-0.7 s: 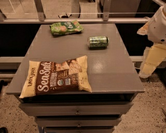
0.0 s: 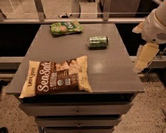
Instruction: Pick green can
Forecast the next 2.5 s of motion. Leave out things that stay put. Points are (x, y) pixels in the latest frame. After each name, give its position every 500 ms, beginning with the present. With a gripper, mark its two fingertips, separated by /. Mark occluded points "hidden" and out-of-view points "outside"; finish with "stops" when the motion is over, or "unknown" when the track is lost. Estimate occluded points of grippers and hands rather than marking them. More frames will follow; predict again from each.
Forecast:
robot gripper: (137, 71)/(133, 31) (128, 60)/(127, 24) (118, 53)/(121, 22) (108, 50)/(113, 23) (101, 51)/(108, 28) (99, 49)/(103, 35)

